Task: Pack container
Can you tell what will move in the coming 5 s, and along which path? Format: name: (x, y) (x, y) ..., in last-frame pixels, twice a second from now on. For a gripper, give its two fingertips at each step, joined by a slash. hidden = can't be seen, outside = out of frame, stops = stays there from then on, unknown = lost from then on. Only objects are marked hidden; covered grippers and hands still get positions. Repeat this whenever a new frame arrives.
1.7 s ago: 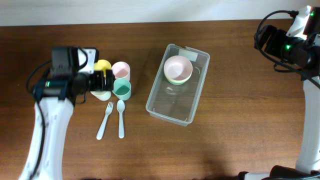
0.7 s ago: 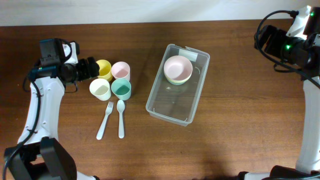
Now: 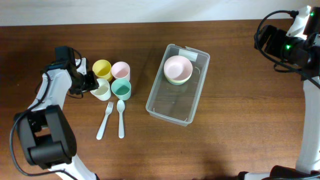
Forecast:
cream cup: (101, 89) (101, 78) (129, 74) (174, 91) (186, 99) stops
green cup: (122, 89) (122, 89) (122, 89) (122, 89) (122, 89) (122, 89) (125, 88) (140, 84) (156, 80) (178, 89) (185, 95)
robot's left gripper: (90, 89)/(99, 86) (96, 90)/(96, 90) (121, 67)/(121, 67) (173, 89)/(173, 90) (173, 90)/(180, 95) (113, 61)/(137, 65) (107, 93)/(120, 92) (116, 99)/(116, 99) (131, 72)/(131, 72) (175, 85)/(175, 85) (170, 83)/(180, 92)

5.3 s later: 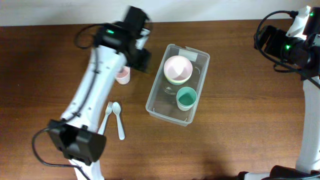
yellow cup: hidden (102, 71) (103, 72) (111, 55) (159, 81) (170, 92) (171, 87) (172, 91) stops
pink cup: (121, 73) (121, 73) (121, 73) (122, 73) (122, 73) (122, 73) (122, 73) (122, 73) (122, 73) (121, 71) (142, 70)
robot's left gripper: (121, 57)/(141, 64) (89, 72)/(104, 70) (96, 75)/(96, 75) (102, 60)/(102, 60) (157, 75)/(157, 75) (162, 93)/(162, 93) (163, 82)/(164, 83) (138, 62)/(155, 68) (104, 63)/(121, 63) (117, 76)/(117, 76) (135, 66)/(135, 67)

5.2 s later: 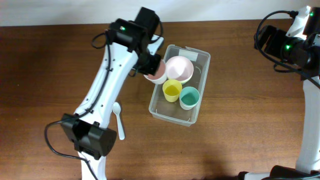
pink cup: (156, 71) (164, 81) (170, 88) stops
robot's left gripper: (150, 71)/(151, 71) (165, 85)/(165, 85) (154, 67)/(166, 72) (101, 63)/(127, 68) (82, 60)/(109, 62) stops
robot's right gripper: (255, 36)/(280, 46) (255, 36)/(280, 46) (255, 36)/(280, 46) (255, 36)/(280, 46) (255, 36)/(280, 46) (255, 36)/(280, 46) (255, 60)/(288, 62) (232, 116)/(260, 115) (224, 125)/(248, 123) stops

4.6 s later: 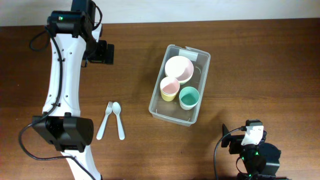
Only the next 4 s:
robot's left gripper: (82, 60)/(109, 61) (82, 58)/(110, 60) (61, 83)/(97, 89) (79, 122)/(107, 126) (88, 126)/(114, 129) stops

